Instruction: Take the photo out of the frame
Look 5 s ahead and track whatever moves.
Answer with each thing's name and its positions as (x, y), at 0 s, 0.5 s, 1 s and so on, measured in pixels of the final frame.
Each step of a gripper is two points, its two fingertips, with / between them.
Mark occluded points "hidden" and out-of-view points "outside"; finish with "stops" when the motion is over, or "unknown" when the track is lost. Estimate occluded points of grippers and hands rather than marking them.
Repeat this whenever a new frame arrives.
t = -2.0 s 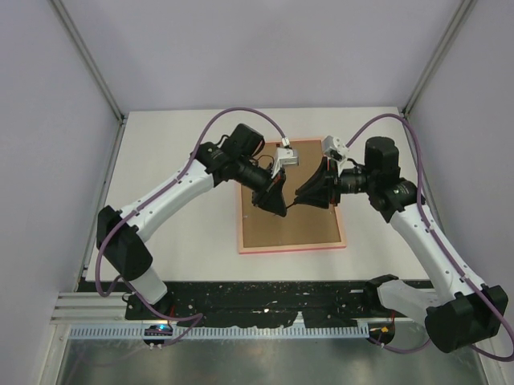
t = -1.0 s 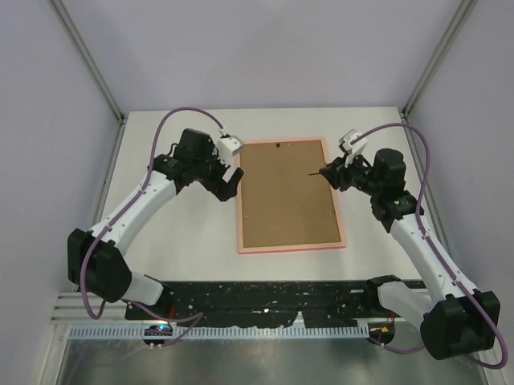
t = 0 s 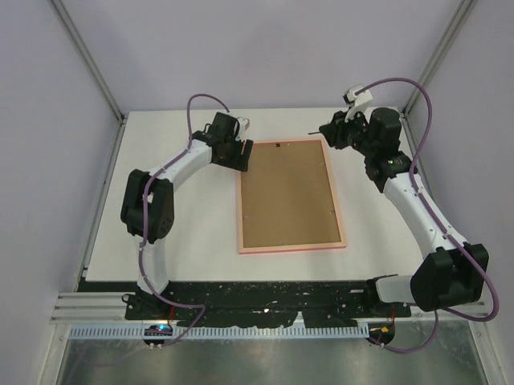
pink picture frame: (288, 196) (288, 196) (288, 196) (286, 202) (285, 208) stops
thin black screwdriver: (324, 131) (323, 137) (321, 141) (320, 142) (319, 143) (317, 146) (304, 141) (295, 139) (292, 143) stops
robot's left gripper: (230, 165)/(247, 169) (232, 174)/(245, 177) (236, 185)/(243, 186) (238, 186)/(242, 186) (235, 195)/(239, 195) (227, 199)/(243, 202) (229, 163)/(247, 166) (232, 173)/(246, 174) (231, 174)/(243, 175) stops
robot's right gripper: (320, 128)/(326, 125) (319, 133)/(325, 131) (318, 138)/(324, 135) (317, 139)/(323, 136) (317, 140)/(322, 137) (315, 143)/(320, 141) (298, 134)/(303, 132) (291, 138)/(296, 136) stops

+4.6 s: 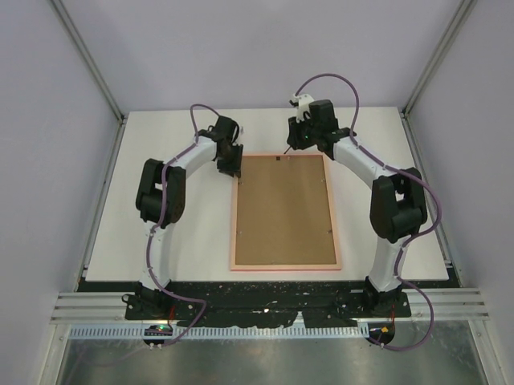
thin black screwdriver: (292, 146) (291, 148) (291, 149) (290, 149) (290, 150) (291, 151) (293, 152) (297, 152) stops

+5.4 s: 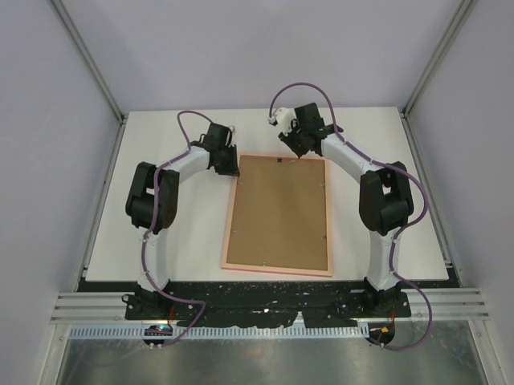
thin black screwdriver: (300, 153) (305, 157) (311, 160) (321, 169) (327, 174) (329, 173) (329, 173) (328, 175) (327, 178) (326, 181) (326, 184)
robot's right gripper: (293, 150)/(297, 145) (294, 149)/(297, 144) (296, 150)/(299, 145) (315, 163)/(319, 159) (323, 171)/(327, 167) (324, 170)/(328, 166) (323, 169)/(327, 165) (322, 171)/(326, 166) (320, 173)/(324, 168) (318, 176)/(321, 171) (318, 183)/(319, 177)

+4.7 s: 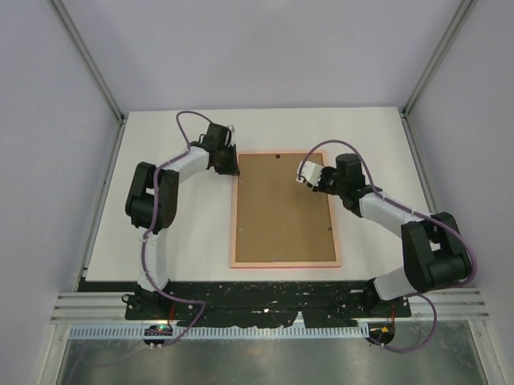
robot's right gripper: (318, 179)/(320, 173) (316, 187)/(317, 181) (316, 189)/(317, 182) (318, 188)/(318, 182) (320, 189)/(320, 183) (322, 189)/(320, 183) (323, 190)/(321, 184) (323, 188)/(321, 183) (323, 187)/(322, 182) (321, 189)/(320, 183) (321, 192)/(319, 186)

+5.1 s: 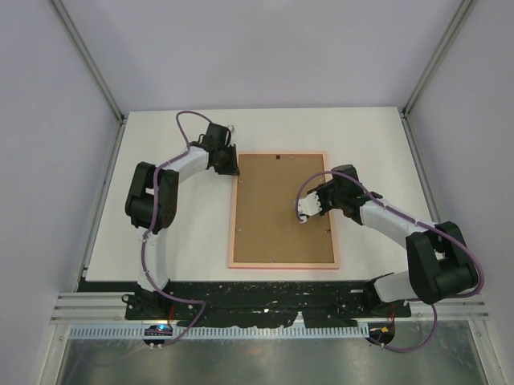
thin black screwdriver: (324, 188) (323, 189) (322, 189) (322, 187) (322, 186) (322, 185) (322, 185) (320, 183) (319, 182) (320, 178) (323, 174)
robot's right gripper: (321, 192)/(319, 186) (321, 191)/(319, 186) (319, 192)/(317, 186) (318, 193)/(316, 188) (314, 178)/(314, 172) (318, 190)/(317, 184) (318, 187)/(317, 181) (316, 186)/(314, 181) (315, 185)/(314, 180) (313, 183)/(311, 178) (315, 170)/(315, 164)

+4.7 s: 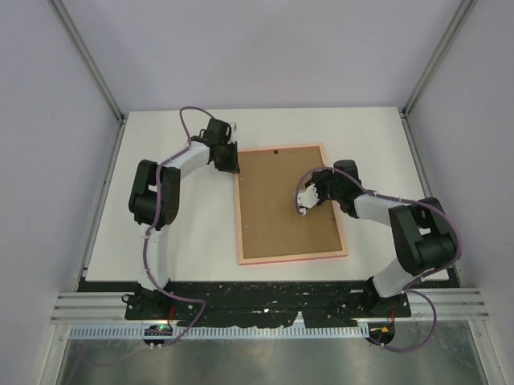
thin black screwdriver: (320, 176) (325, 173) (326, 170) (321, 168) (320, 166) (320, 166) (318, 165) (317, 163) (316, 162) (320, 161) (326, 160)
robot's right gripper: (315, 179)/(313, 173) (316, 177)/(317, 171) (318, 153)/(324, 150) (319, 153)/(325, 152) (320, 156)/(326, 156) (322, 154)/(329, 154) (321, 150)/(327, 150) (320, 147)/(326, 146) (315, 145)/(321, 144) (318, 142)/(324, 142) (325, 145)/(331, 145)

